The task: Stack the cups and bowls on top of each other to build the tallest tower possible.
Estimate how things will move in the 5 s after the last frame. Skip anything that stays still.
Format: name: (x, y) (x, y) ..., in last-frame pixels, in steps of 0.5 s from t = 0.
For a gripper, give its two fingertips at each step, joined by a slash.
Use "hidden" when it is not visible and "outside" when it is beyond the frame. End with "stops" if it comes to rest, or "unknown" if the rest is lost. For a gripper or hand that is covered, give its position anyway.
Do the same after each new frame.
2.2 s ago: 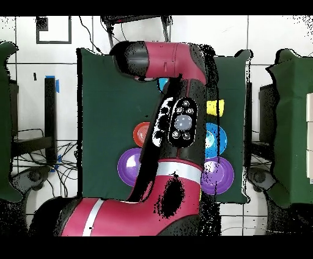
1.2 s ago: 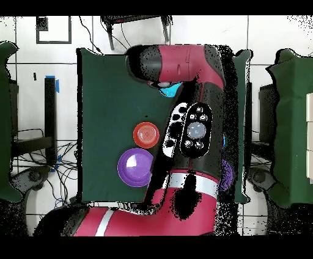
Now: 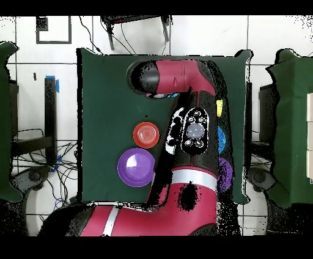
small light blue bowl: (171, 82) hidden hidden hidden hidden (172, 77) (173, 75) (173, 75) (173, 78) (172, 80) (172, 81)
gripper: (170, 78)/(170, 78) (168, 78)/(168, 78) (166, 77)/(166, 77) (162, 78)/(162, 78) (160, 78)/(160, 78) (160, 75)/(160, 75) (160, 72)/(160, 72) (160, 72)/(160, 72) (160, 77)/(160, 77) stops

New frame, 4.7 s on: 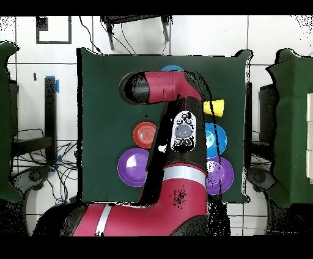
gripper: (160, 79)/(160, 79) (159, 80)/(159, 80) (159, 82)/(159, 82) (160, 81)/(160, 81) (161, 80)/(161, 80) (161, 80)/(161, 80) (161, 81)/(161, 81) (156, 82)/(166, 82) (156, 82)/(165, 82) (155, 80)/(165, 79) (155, 75)/(166, 74)

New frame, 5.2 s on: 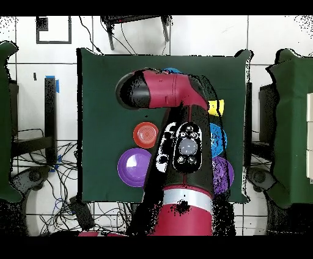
gripper: (154, 71)/(165, 71) (151, 78)/(162, 78) (148, 100)/(158, 100) (145, 124)/(155, 124) (143, 143)/(152, 142) (147, 152)/(157, 151) (168, 151)/(178, 151) (179, 148)/(189, 148) (181, 139)/(191, 138) (177, 129)/(187, 128) (176, 119)/(186, 118)

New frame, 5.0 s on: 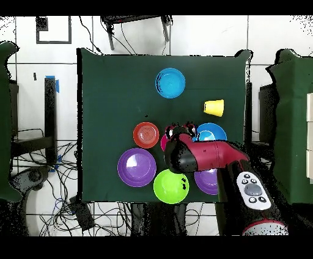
gripper: (176, 121)/(186, 120) (178, 116)/(188, 115) (179, 118)/(188, 116) (180, 120)/(190, 118) (187, 119)/(197, 117) (197, 122)/(207, 121) (200, 134)/(210, 133) (192, 140)/(202, 139) (190, 140)/(199, 138) (194, 138)/(203, 136) (198, 137)/(207, 136)

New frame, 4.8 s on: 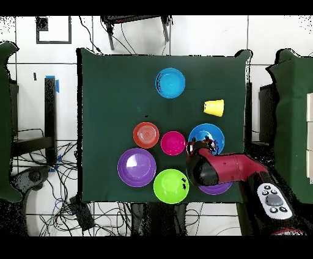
gripper: (198, 137)/(207, 136) (195, 137)/(205, 135) (192, 136)/(202, 134) (190, 135)/(199, 133) (185, 138)/(194, 136) (180, 141)/(189, 139) (178, 143)/(187, 141) (180, 143)/(189, 142) (181, 143)/(190, 141) (179, 141)/(188, 139) (182, 136)/(191, 135)

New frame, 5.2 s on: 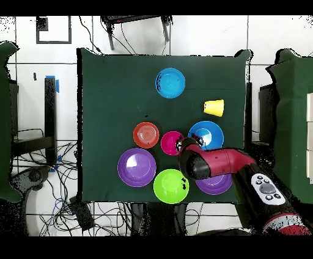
small pink bowl: (173, 143) (173, 143) (173, 143) (173, 143) (173, 143) (173, 143) (173, 143) (170, 146) (167, 150) stops
gripper: (182, 135)/(191, 134) (183, 131)/(192, 129) (182, 130)/(191, 129) (183, 128)/(192, 127) (184, 128)/(193, 126) (186, 130)/(195, 128) (186, 131)/(195, 130) (184, 137)/(193, 135) (181, 147)/(190, 145) (185, 150)/(194, 148) (188, 147)/(197, 145)

